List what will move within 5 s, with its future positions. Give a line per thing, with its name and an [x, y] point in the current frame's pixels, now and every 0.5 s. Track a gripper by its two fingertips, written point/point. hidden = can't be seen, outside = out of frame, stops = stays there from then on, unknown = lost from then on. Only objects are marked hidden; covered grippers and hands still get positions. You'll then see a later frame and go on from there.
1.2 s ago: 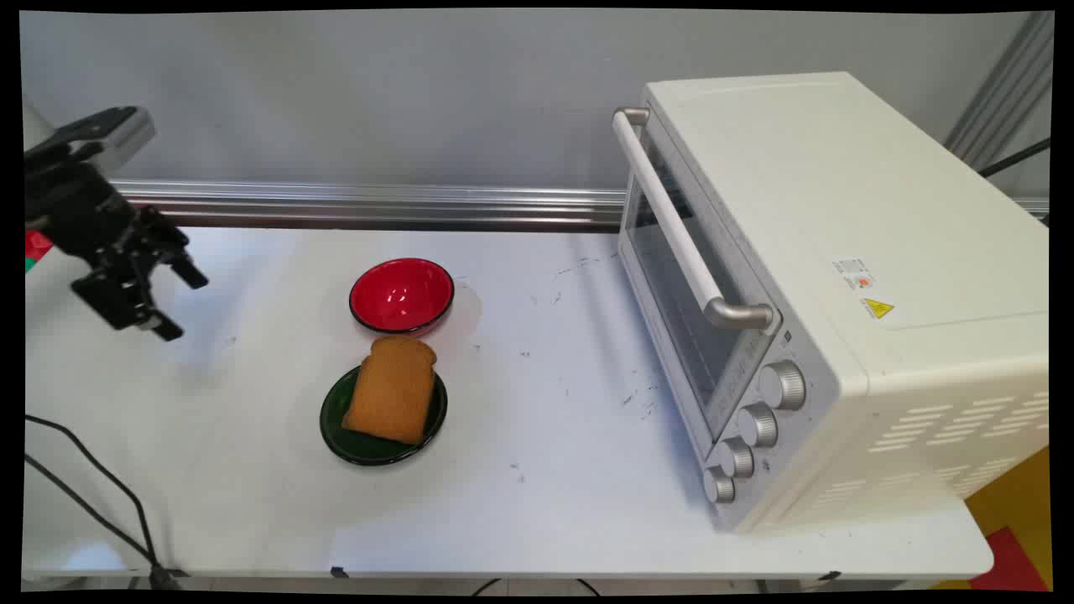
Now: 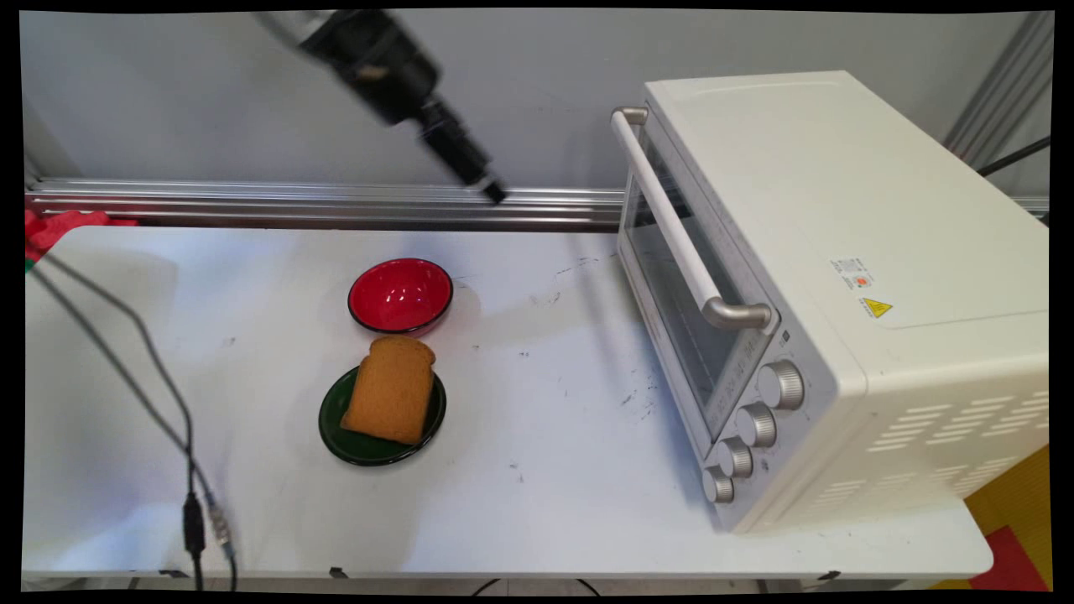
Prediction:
toaster oven glass door with handle: [685, 270] [685, 270] [685, 270] [685, 270] [685, 270] [685, 270] [678, 272] [658, 278] [628, 289] [607, 301] [592, 314]
black robot gripper: [502, 191]/[497, 201] [611, 140]/[603, 150] [651, 137]/[642, 145] [658, 157]/[649, 165] [673, 171]/[661, 176] [680, 181]/[669, 186] [673, 195]/[661, 203] [643, 217]/[631, 226] [599, 244]/[587, 251] [562, 264]/[546, 270] [532, 284]/[514, 291]

